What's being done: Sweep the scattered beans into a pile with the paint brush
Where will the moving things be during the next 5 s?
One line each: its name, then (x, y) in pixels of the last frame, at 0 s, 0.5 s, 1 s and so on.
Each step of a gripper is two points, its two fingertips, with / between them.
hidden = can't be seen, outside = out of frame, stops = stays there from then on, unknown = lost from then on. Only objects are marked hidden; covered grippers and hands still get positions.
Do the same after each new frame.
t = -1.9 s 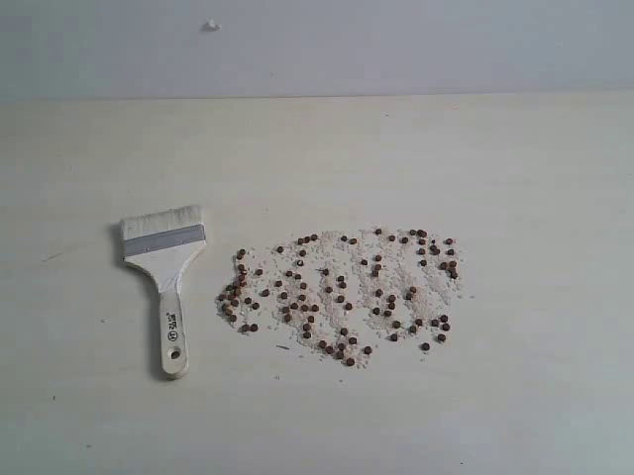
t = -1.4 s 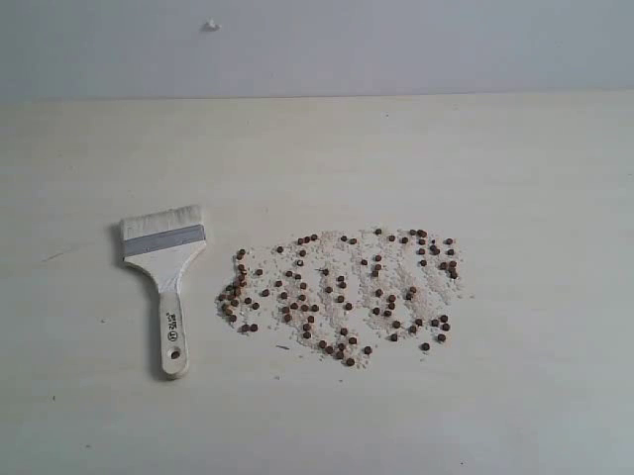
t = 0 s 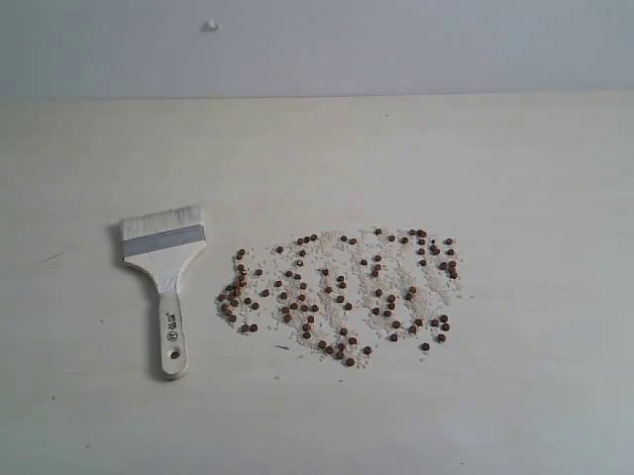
robot's left gripper: outside outside outside (30, 272)/(30, 272) (133, 242)/(133, 242) (159, 274)/(190, 271) (160, 265)/(208, 257) (154, 290)/(196, 283) (151, 295)/(199, 287) stops

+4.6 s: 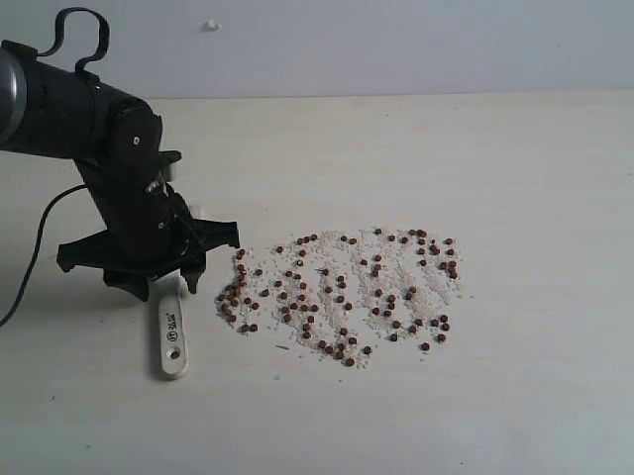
white paint brush: (166, 277) (166, 277) (166, 277) (166, 277) (166, 277) (166, 277) (166, 277) (166, 277) (167, 278) (170, 269) (179, 242)
robot's left gripper: (154, 292)/(202, 284) (150, 295)/(199, 288) (151, 294)/(199, 287) (152, 293)/(200, 286) (154, 291)/(202, 285) (157, 288)/(204, 282) (148, 292)/(206, 285) (150, 297)/(207, 291) (155, 298)/(206, 293) (145, 306)/(174, 307) (160, 267)/(187, 269)

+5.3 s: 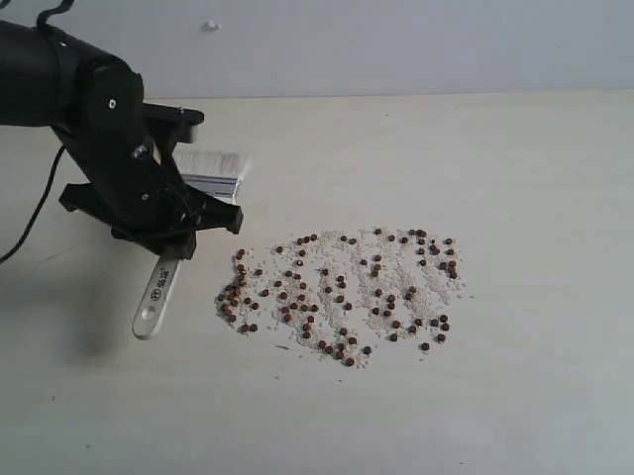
white paint brush: (187, 224) (203, 204) (214, 212) (216, 216) (216, 210) (217, 203) (212, 204) (210, 204) (209, 210) (210, 235) (210, 259)
robot's left gripper: (171, 243)/(197, 247) (175, 227)/(200, 235) (187, 242)/(210, 253) (189, 237)/(211, 249) (192, 221)/(213, 233) (191, 230)/(213, 242) (186, 235)/(208, 247) (181, 237)/(202, 250) (169, 223)/(189, 237) (164, 229)/(182, 244) (167, 272)/(183, 288)
robot's right gripper: outside outside outside outside outside outside outside (536, 211)/(578, 163) (420, 215)/(439, 125) (366, 240)/(365, 160) (344, 215)/(355, 144)

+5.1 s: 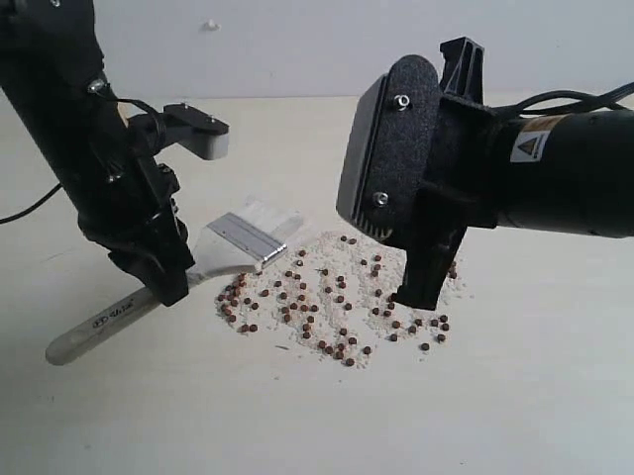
white paint brush: (210, 264) (222, 238) (225, 231) (229, 231) (229, 233) (231, 233) (234, 214) (245, 200) (269, 196) (308, 192) (386, 120)
robot's left gripper: (169, 277)/(184, 294) (186, 248)/(196, 261) (197, 250)/(205, 262) (197, 250)/(205, 262) (197, 250)/(205, 262) (198, 248)/(206, 260) (208, 239)/(218, 250) (200, 234)/(217, 256) (188, 190)/(206, 216) (159, 140)/(161, 141) (118, 77)/(118, 77)
robot's right gripper: (341, 211)/(356, 141) (347, 233)/(343, 150) (289, 287)/(262, 214) (282, 267)/(253, 203) (286, 246)/(258, 197) (275, 229)/(266, 214) (282, 208)/(275, 196) (292, 193)/(287, 180) (309, 195)/(305, 181) (349, 202)/(348, 188) (422, 158)/(432, 144)

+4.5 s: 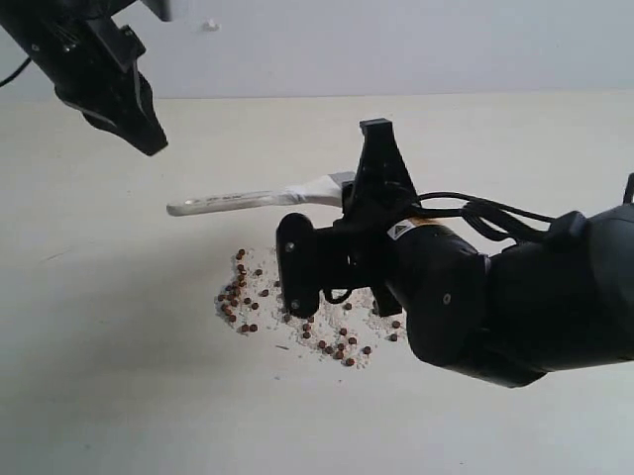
white paint brush: (308, 192) (386, 120) (387, 119) (388, 118) (374, 117) (345, 116) (439, 137) (411, 107) (364, 112) (338, 114) (329, 124)
robot's left gripper: (159, 140)/(161, 141) (118, 77)/(118, 77) (129, 91)/(129, 91) (174, 79)/(174, 79) (253, 165)/(253, 165) (238, 164)/(239, 165) (228, 152)/(241, 167) (217, 155)/(231, 169) (253, 155)/(253, 155) (250, 174)/(250, 174) (242, 159)/(261, 186)
robot's right gripper: (349, 202)/(348, 188) (422, 158)/(432, 144) (408, 138)/(422, 128) (395, 161)/(409, 152) (383, 171)/(396, 158) (359, 163)/(371, 152) (448, 169)/(460, 161) (472, 147)/(484, 143) (363, 149)/(368, 144) (353, 151)/(357, 146) (349, 165)/(353, 161)

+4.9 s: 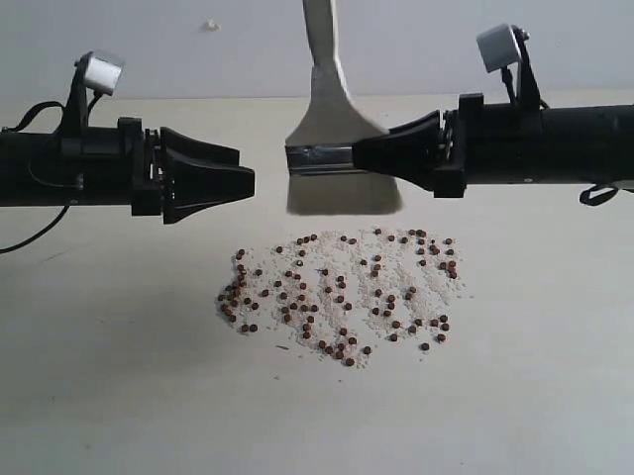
white paint brush: (335, 125) (315, 122) (295, 119) (282, 122) (282, 138) (282, 140) (282, 142) (281, 145) (281, 147) (282, 149) (285, 151)
robot's left gripper: (244, 161)/(259, 183) (244, 158)/(262, 186) (255, 162)/(273, 191) (256, 156)/(274, 186) (263, 148)/(280, 180) (274, 155)/(291, 189) (276, 165)/(282, 175) (275, 164)/(282, 176) (276, 165)/(282, 175) (279, 168)/(282, 174) (280, 170)/(283, 176)
robot's right gripper: (349, 159)/(353, 154) (336, 166)/(340, 161) (299, 148)/(303, 143) (299, 148)/(303, 143) (299, 173)/(303, 169) (299, 173)/(303, 168) (298, 179)/(301, 174) (298, 179)/(301, 174) (298, 179)/(301, 174) (297, 178)/(304, 170) (292, 177)/(308, 163)

